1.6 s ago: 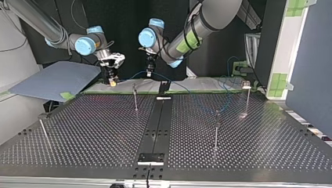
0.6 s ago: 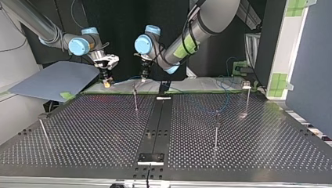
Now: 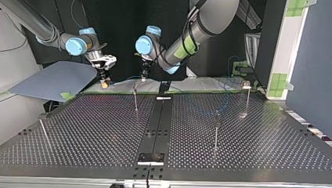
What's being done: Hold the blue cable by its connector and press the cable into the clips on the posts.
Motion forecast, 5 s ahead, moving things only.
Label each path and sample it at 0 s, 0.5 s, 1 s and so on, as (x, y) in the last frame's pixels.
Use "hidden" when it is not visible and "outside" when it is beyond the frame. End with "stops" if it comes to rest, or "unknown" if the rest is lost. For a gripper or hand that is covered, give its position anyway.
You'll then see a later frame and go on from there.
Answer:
blue cable: (186, 96) (186, 97) (186, 98) (186, 99) (186, 100) (186, 101) (186, 102) (186, 103) (186, 105) (186, 108) (186, 109)
robot's left gripper: (143, 81) (142, 83) (141, 85) (142, 86) (145, 90) (145, 90) (146, 88) (143, 91) (144, 94) (143, 97) (146, 99)
robot's right gripper: (107, 83) (105, 84) (102, 85) (103, 85) (104, 87) (104, 87) (106, 87) (106, 87) (105, 89) (104, 92) (104, 93)

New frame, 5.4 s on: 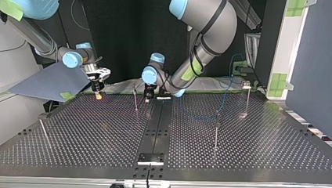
robot's left gripper: (147, 101) (151, 98) (147, 98) (149, 91) (144, 87) (138, 85) (137, 82) stops

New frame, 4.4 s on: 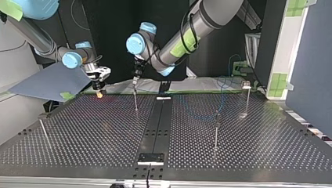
robot's left gripper: (136, 80) (137, 82) (140, 77) (143, 68) (149, 58) (158, 52) (167, 55) stops
robot's right gripper: (102, 93) (102, 92) (101, 92) (96, 91) (90, 94) (90, 101) (89, 108) stops

